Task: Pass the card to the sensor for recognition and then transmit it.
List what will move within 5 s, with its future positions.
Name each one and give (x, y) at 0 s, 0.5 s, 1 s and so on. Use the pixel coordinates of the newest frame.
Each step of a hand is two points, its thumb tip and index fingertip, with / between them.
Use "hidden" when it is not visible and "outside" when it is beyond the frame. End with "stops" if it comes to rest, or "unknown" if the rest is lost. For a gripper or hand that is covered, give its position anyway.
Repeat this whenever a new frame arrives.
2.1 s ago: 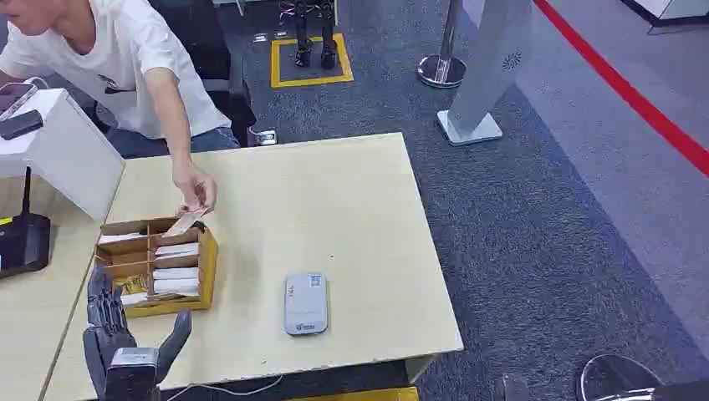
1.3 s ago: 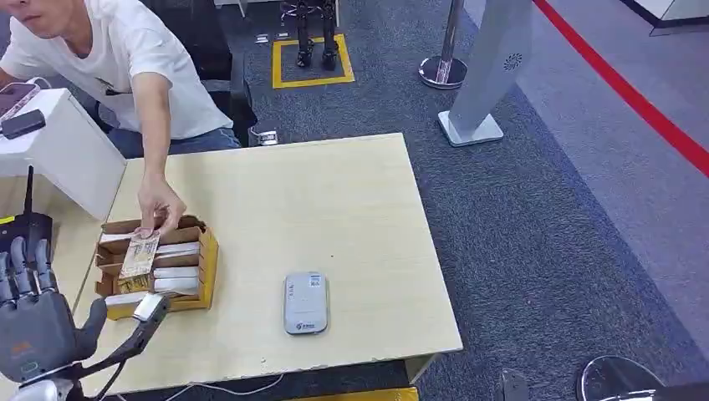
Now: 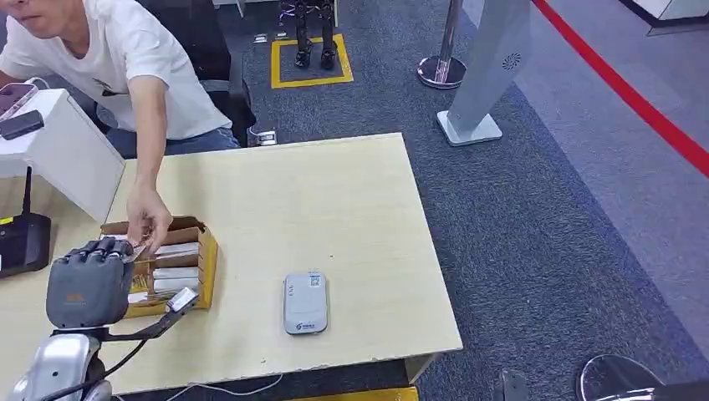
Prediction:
pale printed card: (126, 258) (135, 251) (187, 250) (256, 272) (278, 281) hidden hidden hidden hidden (162, 256) (92, 250)
left robot hand: (127, 264)/(128, 246) (140, 256)/(137, 240) (192, 254)/(190, 239) (262, 275)/(262, 261) (284, 286)/(285, 272) (292, 297)/(293, 283) (294, 308)/(295, 294) (259, 293)/(258, 279) (224, 277)/(221, 265) (169, 262)/(164, 250) (97, 257)/(89, 244)
human hand: (133, 243)/(144, 249) (124, 160)/(130, 165) (130, 157)/(135, 165) (131, 155)/(136, 163) (131, 155)/(136, 163) (140, 158)/(146, 167) (179, 166)/(188, 178) (196, 150)/(204, 160) (213, 133)/(219, 142) (185, 128)/(196, 140) (98, 172)/(119, 191)

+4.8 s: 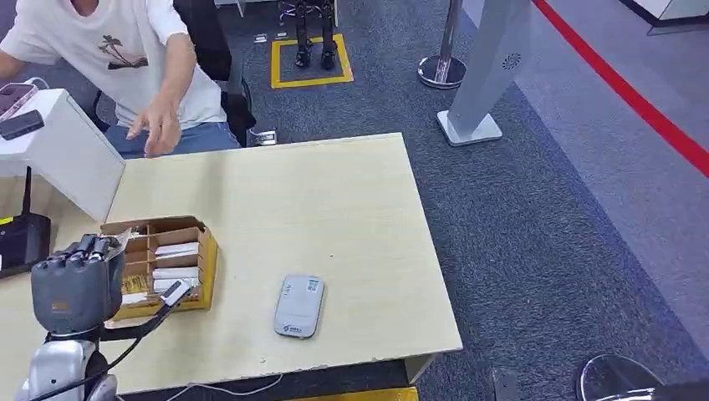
pale printed card: (114, 246) (59, 256) (74, 221) (90, 186) (105, 185) (121, 183) (127, 183) stops
left robot hand: (119, 254)/(112, 240) (64, 261)/(55, 249) (85, 249)/(61, 218) (106, 236)/(68, 186) (132, 254)/(94, 197) (158, 273)/(121, 207) (163, 297)/(133, 230) (153, 323)/(136, 256) (147, 328)/(138, 260) (141, 317)/(134, 250) (148, 307)/(142, 238)
human hand: (128, 136)/(148, 154) (53, 226)/(75, 247) (77, 197)/(89, 212) (101, 167)/(102, 177) (110, 170)/(109, 183) (119, 173)/(117, 188) stops

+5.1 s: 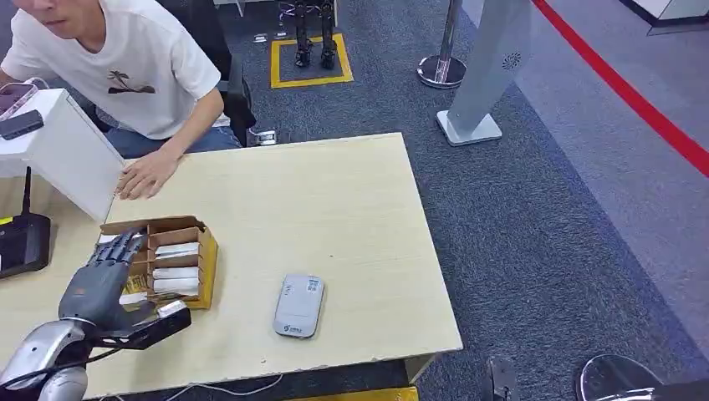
gold printed card: (130, 286) (130, 286) (130, 286) (130, 286) (130, 286) hidden hidden hidden (147, 290) (162, 295) (172, 290)
left robot hand: (151, 306)/(144, 236) (160, 311)/(148, 241) (155, 316)/(148, 245) (150, 320)/(148, 249) (154, 319)/(152, 248) (171, 311)/(165, 239) (177, 309)/(175, 237) (177, 307)/(174, 245) (170, 289)/(168, 276) (165, 287)/(167, 276) (163, 285)/(166, 275)

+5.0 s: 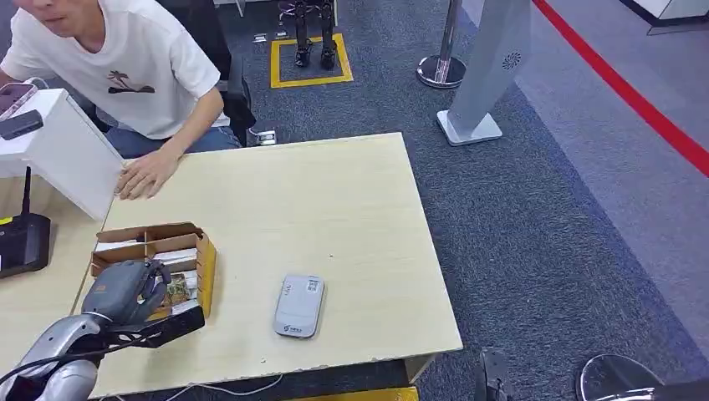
gold printed card: (172, 290) (172, 290) (184, 267) hidden hidden hidden (138, 280) (133, 285) stops
yellow cardboard box with dividers: (153, 274) (153, 274) (158, 261) (159, 259) (160, 256) (161, 256) (161, 256) (156, 263) stops
left robot hand: (163, 285)/(166, 275) (163, 284)/(166, 274) (203, 306)/(175, 243) (205, 317)/(178, 253) (207, 328)/(181, 264) (209, 333)/(183, 265) (212, 337)/(184, 265) (210, 338)/(184, 265) (209, 338)/(184, 265) (209, 337)/(183, 266) (186, 367)/(163, 292)
human hand: (121, 172)/(117, 193) (138, 220)/(148, 234) (152, 236)/(157, 250) (158, 240)/(165, 256) (164, 245)/(173, 262) (162, 242)/(169, 260) (157, 237)/(162, 255) (141, 224)/(147, 238) (131, 212)/(140, 222) (129, 187)/(133, 202) (128, 169)/(130, 195)

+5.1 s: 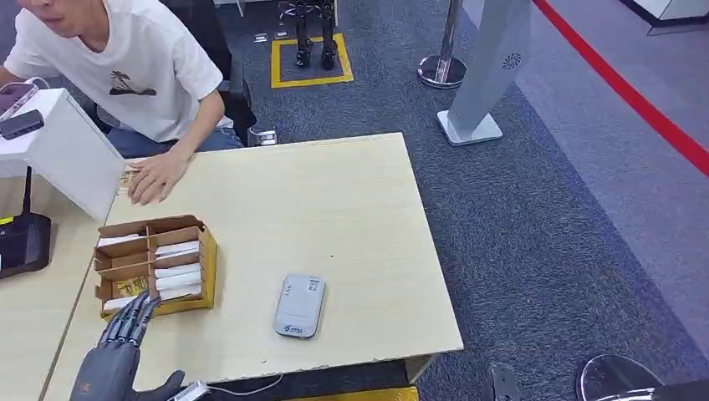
left robot hand: (181, 374)/(158, 298) (176, 381)/(153, 305) (158, 376)/(136, 302) (139, 372)/(120, 299) (137, 361)/(117, 291) (146, 347)/(123, 279) (152, 335)/(130, 269) (155, 330)/(136, 263) (158, 326)/(139, 259) (159, 324)/(142, 256) (160, 325)/(146, 257)

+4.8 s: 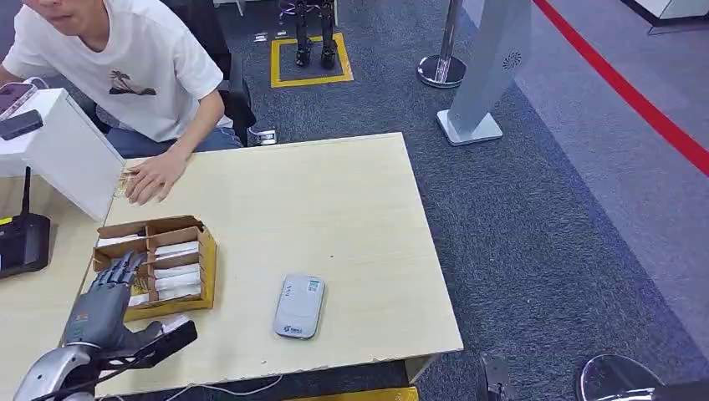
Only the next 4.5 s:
gold printed card: (130, 288) (130, 288) (130, 288) (134, 291) (158, 297) (118, 275) (29, 264) (37, 226) (89, 197) (116, 186)
left robot hand: (158, 325)/(144, 256) (162, 325)/(148, 260) (162, 319)/(153, 268) (153, 307)/(153, 288) (149, 304)/(153, 292) (101, 284)/(106, 272) (18, 273)/(19, 260) (23, 233)/(25, 221) (69, 212)/(72, 201) (100, 229)/(80, 194)
human hand: (126, 171)/(126, 195) (126, 171)/(126, 195) (126, 171)/(126, 195) (126, 171)/(126, 195) (126, 171)/(126, 195) (126, 171)/(126, 195) (116, 174)/(116, 192) (58, 201)/(76, 214) (90, 189)/(105, 199) (116, 174)/(122, 184)

